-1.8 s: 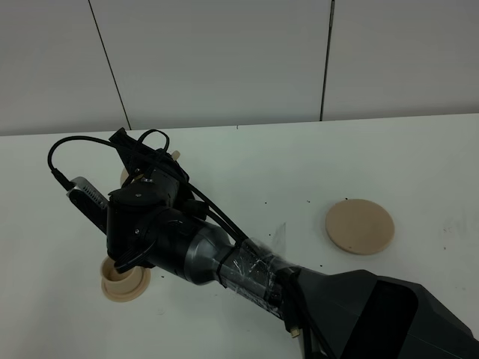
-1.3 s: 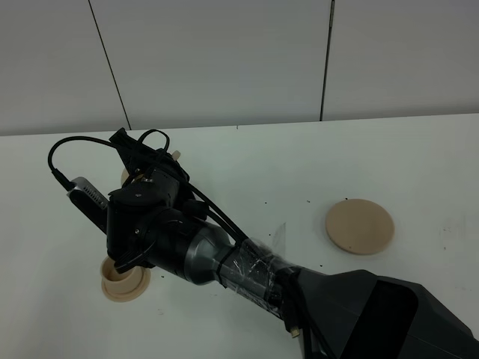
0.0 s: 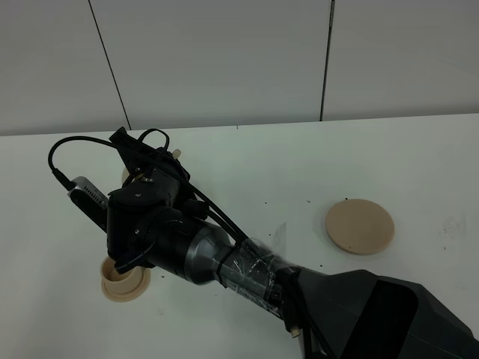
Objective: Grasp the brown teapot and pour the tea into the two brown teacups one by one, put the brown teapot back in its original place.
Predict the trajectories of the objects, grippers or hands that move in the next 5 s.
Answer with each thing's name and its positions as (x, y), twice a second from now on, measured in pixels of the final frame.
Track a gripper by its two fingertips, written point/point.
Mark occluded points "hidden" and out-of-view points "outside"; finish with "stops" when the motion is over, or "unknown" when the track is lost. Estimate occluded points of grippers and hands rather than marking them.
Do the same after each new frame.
brown teapot: (148, 182) (148, 182) (149, 182) (150, 181) (149, 183) (148, 186) (146, 189) (141, 189) (134, 192) (141, 202) (153, 211)
black robot gripper: (171, 166)/(168, 159) (171, 167)/(168, 160) (172, 167)/(169, 160) (174, 167)/(171, 160) (173, 171)/(170, 164) (174, 178)/(171, 171) (174, 186)/(172, 179) (172, 193)/(172, 185) (165, 202)/(168, 195) (171, 215)/(175, 209) (183, 224)/(187, 217)

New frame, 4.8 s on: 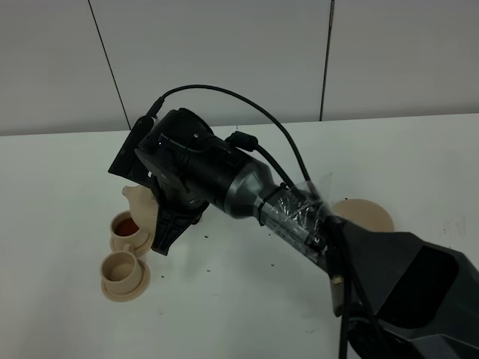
brown teapot: (154, 209) (152, 213) (150, 216) (164, 229) (191, 256) (172, 259) (165, 254) (158, 243) (149, 235) (142, 232) (140, 230)
black robot gripper: (184, 222)/(188, 215) (183, 225)/(186, 218) (181, 228)/(185, 221) (197, 239)/(200, 232) (225, 262)/(227, 254) (206, 263)/(206, 255) (198, 255)/(198, 248) (191, 243)/(190, 236) (182, 233)/(180, 226) (175, 228)/(172, 221) (172, 224)/(169, 217)

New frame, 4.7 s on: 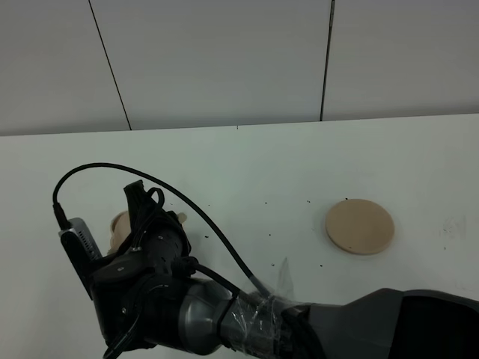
brown teapot: (141, 232) (140, 228) (139, 228) (138, 227) (138, 227) (137, 225) (136, 224) (134, 223) (131, 222) stops
black robot gripper: (173, 227)/(170, 220) (172, 221)/(169, 215) (170, 219)/(167, 213) (169, 217)/(165, 211) (167, 215)/(163, 209) (165, 211)/(161, 205) (163, 208)/(158, 202) (160, 205)/(155, 200) (157, 204)/(151, 199) stops

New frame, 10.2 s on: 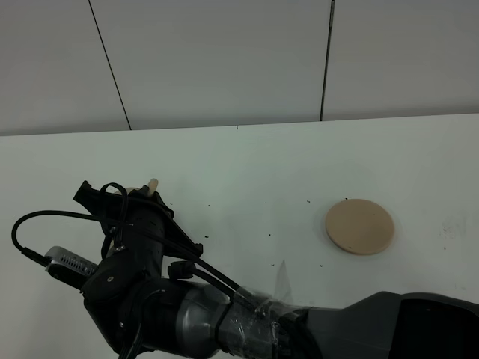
brown teapot: (130, 216) (130, 217) (130, 217) (131, 217) (131, 217) (130, 222) (131, 228) (137, 237) (142, 257) (146, 274) (155, 269)
black robot gripper: (152, 197)/(146, 192) (151, 197)/(145, 192) (152, 197)/(146, 192) (152, 198)/(146, 193) (152, 198)/(146, 193) (153, 203)/(148, 198) (158, 213)/(154, 208) (169, 232)/(167, 225) (177, 257)/(177, 250) (183, 275)/(183, 268) (192, 272)/(192, 264)

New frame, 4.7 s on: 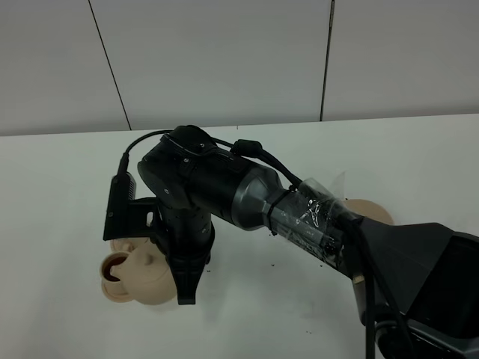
brown teapot: (147, 276) (160, 263) (173, 250) (219, 216) (289, 190) (351, 198) (356, 205) (356, 212) (355, 215) stops
black robot gripper: (185, 278)/(185, 271) (197, 267)/(197, 259) (209, 255)/(210, 248) (253, 224)/(255, 217) (321, 204)/(324, 197) (379, 217)/(384, 212) (380, 227)/(386, 222) (379, 235)/(385, 230) (377, 238)/(383, 233) (376, 240)/(386, 234) (385, 242)/(406, 230)

